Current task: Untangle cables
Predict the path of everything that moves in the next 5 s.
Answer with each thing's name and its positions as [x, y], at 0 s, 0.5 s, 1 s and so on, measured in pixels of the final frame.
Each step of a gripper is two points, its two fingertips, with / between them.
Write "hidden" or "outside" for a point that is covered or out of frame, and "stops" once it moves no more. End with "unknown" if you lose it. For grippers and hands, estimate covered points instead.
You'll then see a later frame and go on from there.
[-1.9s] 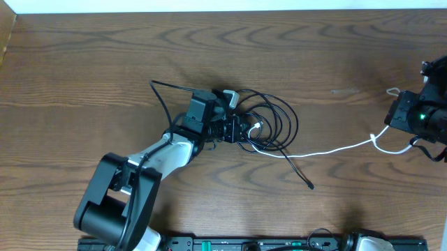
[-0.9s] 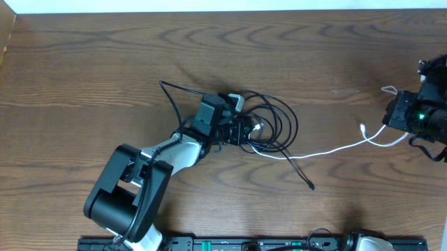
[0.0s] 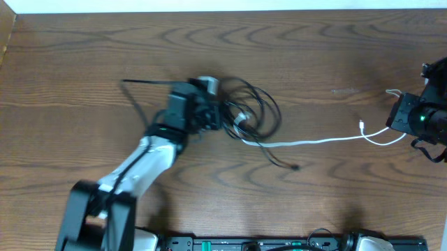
white cable: [342, 136] [335, 123] [390, 149] [396, 141] [410, 135] [420, 141] hidden hidden hidden hidden hidden
long black cable: [250, 114] [191, 107] [179, 112] [180, 112] [182, 112] stops
short black cable: [251, 109] [189, 103] [180, 112] [180, 112] [185, 112] [193, 113] [200, 116] stops
robot's left gripper: [221, 104]/[222, 104] [157, 92]/[158, 91] [129, 93]/[130, 92] [140, 96]/[141, 95] [188, 100]/[189, 100] [232, 119]/[233, 119] [234, 125]/[236, 125] [233, 129]/[235, 130] stops
robot's right gripper: [397, 111]/[397, 111] [424, 120]/[424, 120] [443, 127]/[443, 127] [442, 116]/[442, 116] outside outside outside outside outside outside outside

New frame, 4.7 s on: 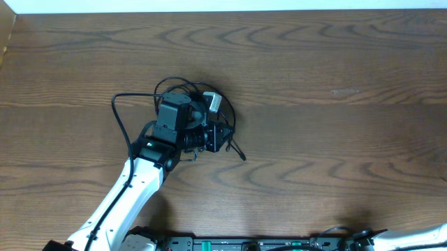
white cable: hidden hidden [445, 175] [442, 197] hidden hidden hidden hidden hidden hidden hidden
long black cable: [184, 112] [184, 112] [186, 112] [186, 112] [196, 115] [207, 119] [220, 123] [230, 127] [232, 128] stops
short black cable: [200, 116] [203, 118] [205, 119] [206, 119] [213, 119] [221, 120] [230, 120] [247, 117] [250, 120] [235, 145] [231, 152]
robot's left gripper: [232, 129]/[234, 130] [235, 131]/[237, 132] [246, 134]/[248, 135] [245, 136]/[248, 136] [245, 136]/[248, 137] [256, 119]/[258, 120] [272, 115]/[274, 117] [297, 102]/[299, 105] [292, 102]/[296, 106] [225, 83]/[241, 89] [194, 89]/[211, 92]
robot's right gripper: outside outside outside outside outside [413, 73]/[439, 96] [375, 79]/[405, 96] [355, 96]/[380, 112] [349, 98]/[372, 112] [339, 98]/[363, 108] [322, 98]/[346, 103]

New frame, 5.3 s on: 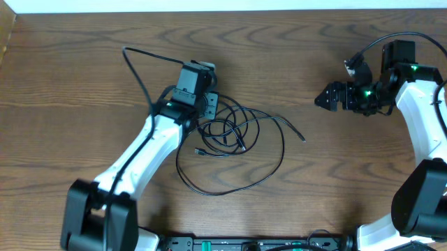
long black cable: [234, 128] [234, 128] [234, 128] [234, 128] [241, 119] [246, 114] [211, 97] [208, 113] [213, 122] [218, 131] [220, 134]
short black cable: [230, 153] [230, 153] [230, 153] [230, 153] [235, 149] [242, 147] [233, 144] [240, 160] [244, 160] [249, 160] [251, 162]
robot's left gripper: [198, 94]/[213, 98] [195, 92]/[210, 95] [205, 104]/[214, 106] [207, 102]/[216, 104] [213, 102]/[214, 102] [222, 76]/[223, 76] [207, 56]/[208, 56] [208, 59]/[210, 59] [208, 59]/[210, 59] [208, 59]/[210, 59] [208, 64]/[210, 64]
robot's right gripper: [317, 101]/[343, 106] [318, 105]/[344, 110] [318, 105]/[344, 111] [317, 106]/[344, 112] [318, 105]/[344, 111] [303, 109]/[329, 112] [271, 116]/[296, 113] [252, 122]/[260, 116] [232, 122]/[237, 115] [225, 124]/[236, 118] [215, 130]/[226, 125]

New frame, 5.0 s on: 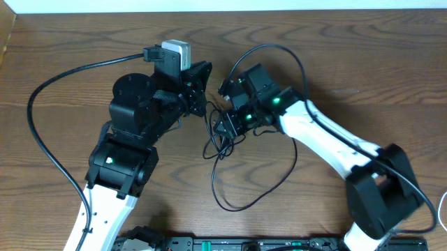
long black cable: [220, 134] [221, 132] [257, 107] [281, 112] [282, 113] [281, 114] [280, 116] [269, 106] [290, 94] [352, 136] [365, 140]
short black cable: [251, 162] [250, 162] [260, 148] [265, 148] [265, 149] [265, 149] [265, 150] [246, 146] [227, 114] [241, 119] [242, 118]
robot's left gripper: [208, 64]/[210, 64] [208, 69]/[210, 70] [217, 94]/[221, 95] [240, 111]/[246, 112] [241, 103]/[252, 107] [238, 95]/[250, 97] [248, 97]/[249, 97] [197, 81]/[199, 80] [129, 68]/[131, 67] [102, 74]/[103, 73] [151, 83]/[153, 81]
robot's right gripper: [215, 130]/[226, 125] [222, 126]/[222, 126] [279, 80]/[279, 80] [296, 80]/[296, 80] [296, 83]/[296, 83] [297, 86]/[297, 86] [298, 90]/[298, 90] [321, 90]/[321, 90] [361, 92]/[361, 92] [399, 102]/[399, 102] [383, 92]/[383, 92]

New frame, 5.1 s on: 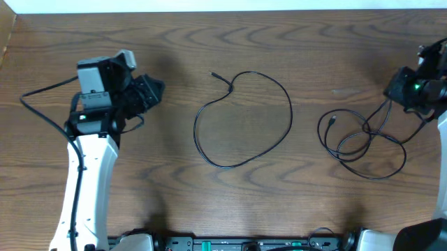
long black cable: [367, 141] [405, 73] [434, 108] [441, 123] [445, 132] [445, 132] [445, 132] [445, 132] [445, 132] [445, 132] hidden
robot's left gripper: [158, 85]/[161, 83] [193, 95]/[195, 95] [211, 104]/[214, 104] [218, 107]/[221, 107] [218, 107]/[221, 107] [223, 110]/[226, 110] [222, 111]/[226, 111] [217, 102]/[222, 102] [211, 100]/[217, 100] [211, 101]/[218, 102] [207, 101]/[216, 102]
robot's right gripper: [389, 88]/[389, 88] outside outside outside outside outside outside outside [446, 52]/outside [395, 103]/[430, 125] [325, 114]/[354, 116]

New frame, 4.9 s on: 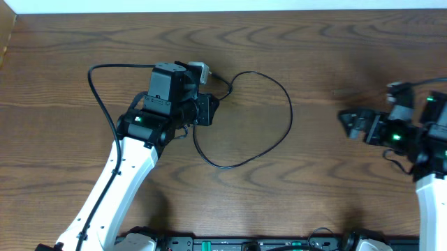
short black cable: [242, 118] [242, 118] [242, 118] [242, 118] [242, 118] [243, 118] [244, 119] [244, 111] [294, 100] [378, 95] [405, 91]
robot's left gripper: [209, 101]/[218, 102] [197, 102]/[208, 103] [183, 100]/[195, 100] [185, 101]/[197, 101] [187, 101]/[199, 101] [187, 101]/[199, 101] [187, 101]/[199, 101] [186, 106]/[198, 105] [186, 109]/[198, 108] [186, 110]/[199, 110] [191, 110]/[203, 110]
robot's right gripper: [338, 113]/[367, 119] [276, 123]/[305, 118] [271, 131]/[303, 135] [272, 135]/[302, 145] [277, 134]/[305, 145] [278, 138]/[305, 148] [286, 139]/[286, 139] [285, 103]/[285, 103] [335, 51]/[335, 51] outside outside

